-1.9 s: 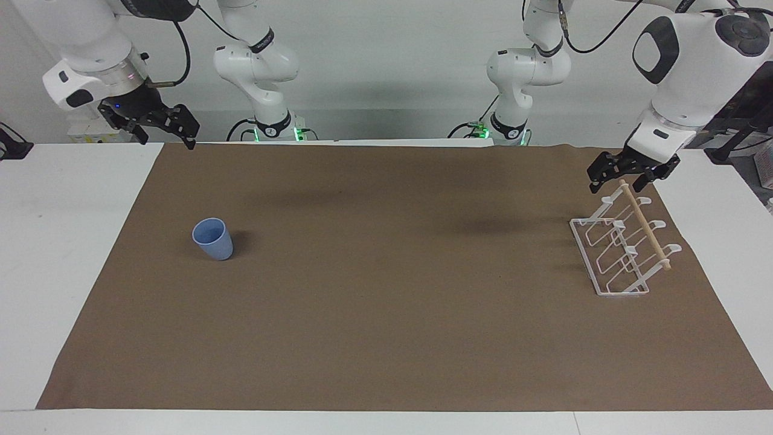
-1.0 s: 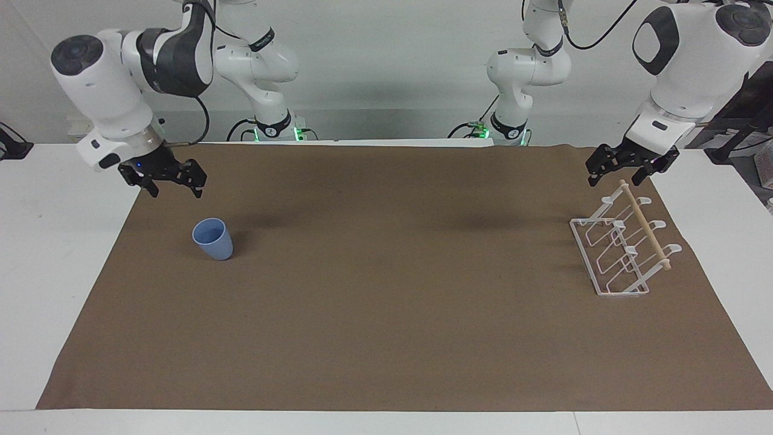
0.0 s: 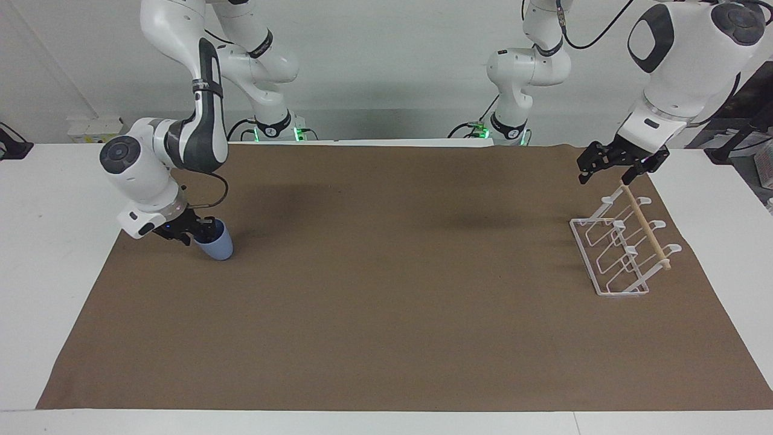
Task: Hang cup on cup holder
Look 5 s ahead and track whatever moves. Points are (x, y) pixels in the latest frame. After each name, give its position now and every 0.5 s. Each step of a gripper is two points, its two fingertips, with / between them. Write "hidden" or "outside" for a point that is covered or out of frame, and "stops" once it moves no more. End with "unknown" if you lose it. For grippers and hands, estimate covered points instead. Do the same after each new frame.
blue plastic cup: (213, 239) (216, 239) (244, 197) (345, 192) (417, 187) (441, 184) (443, 182) (443, 182) (442, 183) (442, 184) (468, 188)
robot's left gripper: (584, 180)/(624, 180) (584, 180)/(624, 180) (584, 180)/(624, 180) (573, 171)/(610, 169) (499, 189)/(511, 169) (476, 202)/(473, 173) (461, 198)/(460, 169) (449, 204)/(446, 175) (441, 202)/(438, 177) (440, 201)/(437, 176) (464, 207)/(462, 182)
robot's right gripper: (189, 242)/(209, 241) (201, 240)/(203, 240) (231, 201)/(233, 201) (323, 186)/(324, 185) (409, 188)/(409, 188) (434, 181)/(435, 181) (433, 182)/(434, 182) (433, 182)/(433, 182) (431, 183)/(432, 183) (426, 183)/(433, 183) (350, 195)/(365, 192)

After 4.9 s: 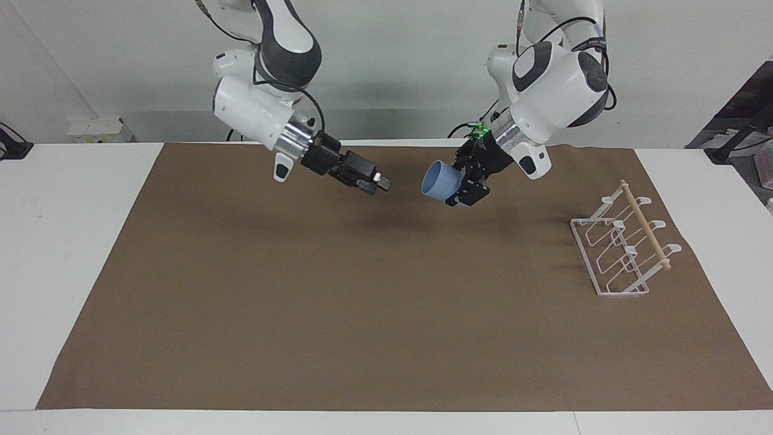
blue plastic cup: (447, 184) (539, 202) (634, 219) (673, 234) (663, 240) (655, 239) (648, 243) (644, 247) (620, 261) stops
robot's left gripper: (450, 203)/(449, 178) (535, 222)/(533, 197) (648, 230)/(646, 203) (675, 254)/(677, 223) (661, 258)/(657, 228) (655, 257)/(651, 228) (650, 260)/(645, 232) (645, 265)/(640, 237) (649, 266)/(644, 232) (674, 246)/(669, 207) (646, 225)/(658, 188)
robot's right gripper: (372, 192)/(387, 188) (257, 205)/(285, 204) (169, 161)/(211, 167) (148, 151)/(190, 156) stops

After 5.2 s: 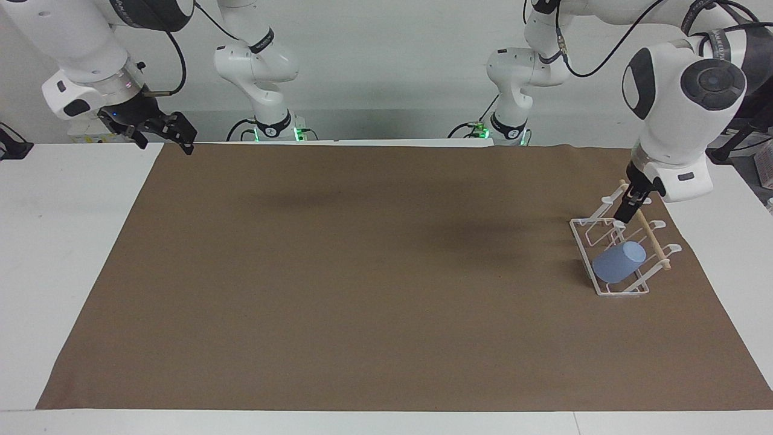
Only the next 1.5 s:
robot's left gripper: (621, 217)/(640, 185) (598, 195)/(634, 182) (614, 171)/(657, 169) (607, 171)/(649, 168)

